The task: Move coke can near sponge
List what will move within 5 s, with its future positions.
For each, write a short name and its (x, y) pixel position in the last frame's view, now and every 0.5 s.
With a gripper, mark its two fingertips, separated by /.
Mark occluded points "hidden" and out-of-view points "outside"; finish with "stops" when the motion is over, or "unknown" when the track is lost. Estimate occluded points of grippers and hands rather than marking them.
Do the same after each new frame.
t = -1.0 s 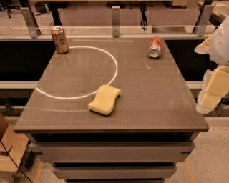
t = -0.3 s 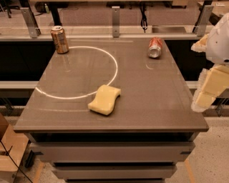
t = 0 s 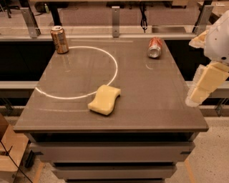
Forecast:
robot gripper with yellow fingers: (190, 103)/(190, 43) (183, 89)/(193, 31) (179, 84)/(193, 30) (165, 68)/(190, 28) (154, 57)/(182, 28) (146, 51)/(176, 29) (144, 49)/(173, 30) (142, 47)/(169, 32) (137, 46)/(162, 34) (139, 47)/(161, 37) (142, 46)/(160, 38)

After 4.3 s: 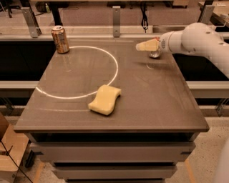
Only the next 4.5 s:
red coke can: (155, 48) (155, 46) (154, 45) (152, 42) (149, 37) (146, 32) (146, 34) (143, 46) (138, 59) (133, 73)
robot gripper with yellow fingers: (138, 47)/(162, 37) (141, 47)/(161, 38) (144, 46)/(160, 39) (146, 44)/(158, 38) (144, 40)/(155, 33) (142, 35)/(152, 28) (142, 38)/(151, 29) (141, 51)/(149, 40) (137, 63)/(145, 53) (131, 76)/(139, 66)

